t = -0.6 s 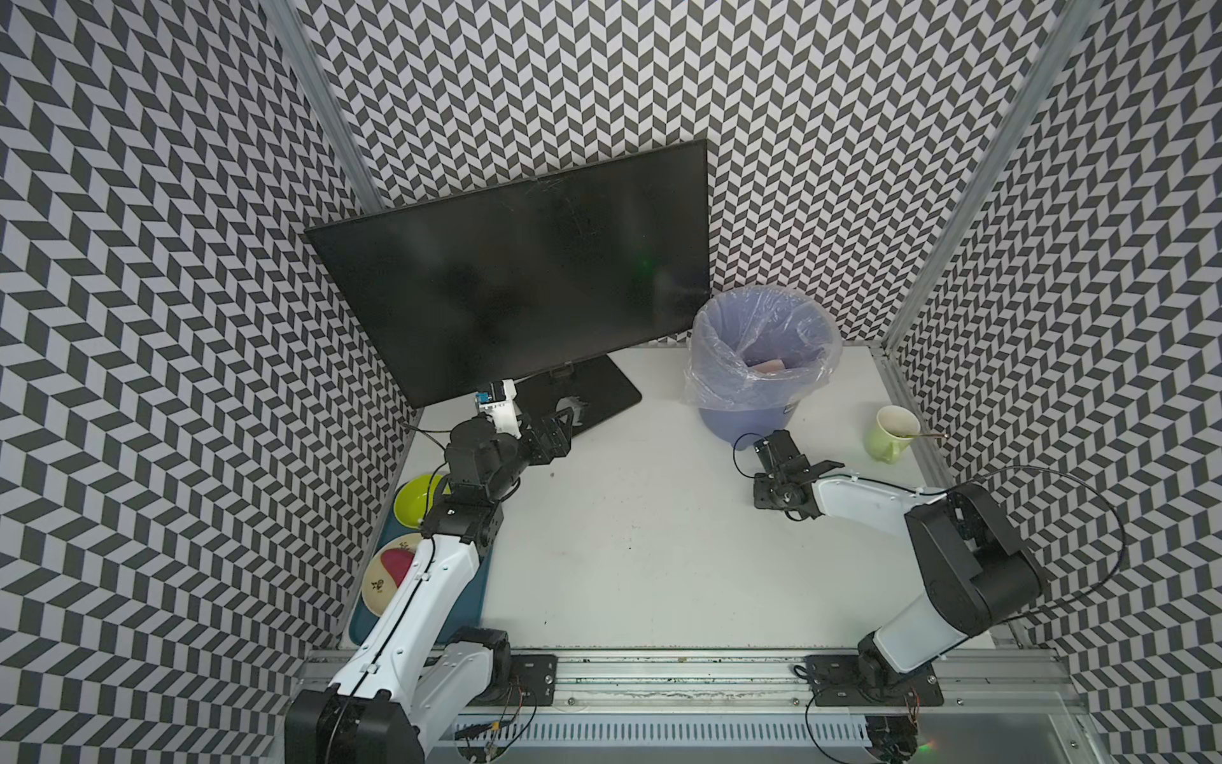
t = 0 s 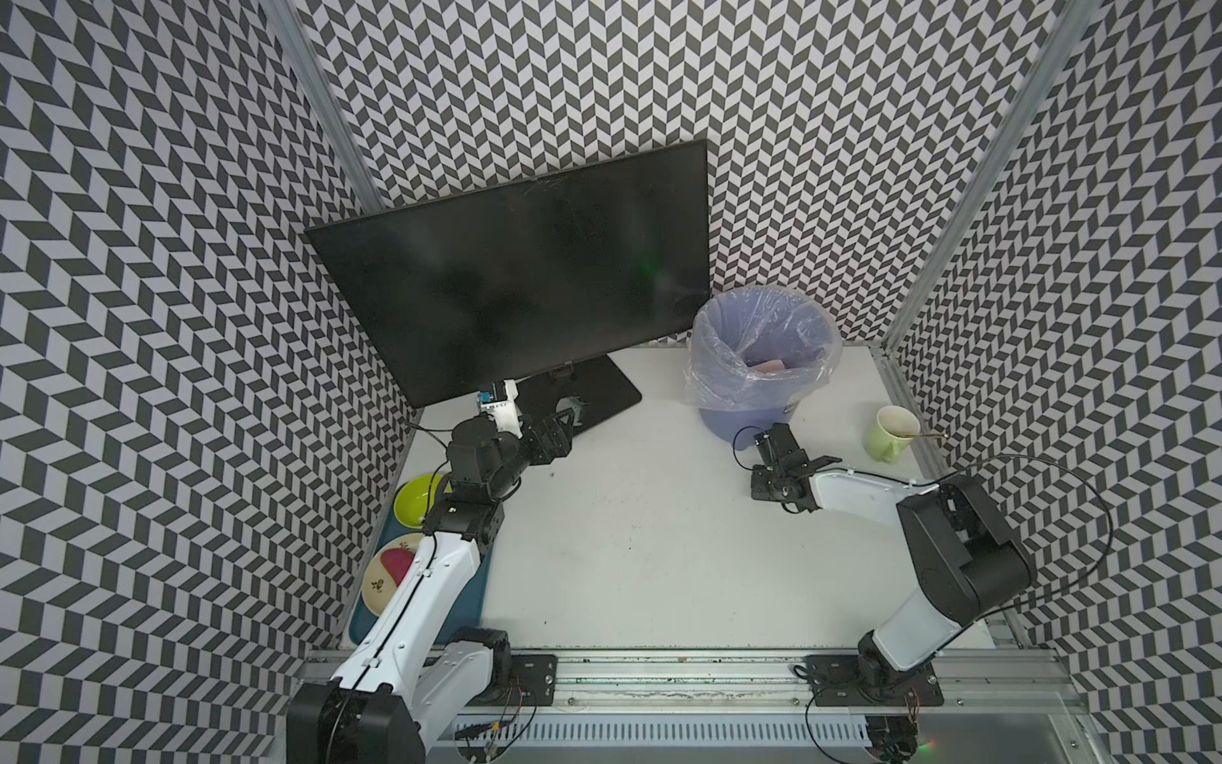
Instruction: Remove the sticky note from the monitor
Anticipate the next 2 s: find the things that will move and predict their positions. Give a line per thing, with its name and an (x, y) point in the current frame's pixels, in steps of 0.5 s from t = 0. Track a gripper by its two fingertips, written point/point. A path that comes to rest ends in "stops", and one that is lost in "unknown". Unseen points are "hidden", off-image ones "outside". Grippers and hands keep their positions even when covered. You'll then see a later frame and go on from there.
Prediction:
robot's left gripper: (531, 417)/(573, 412) (530, 415)/(572, 410) (526, 409)/(569, 405) (527, 411)/(570, 406) (499, 460)/(545, 449)
robot's right gripper: (768, 484)/(770, 485) (793, 405)/(795, 406) (742, 318)/(767, 319) (763, 308)/(815, 312) (777, 449)/(825, 449)

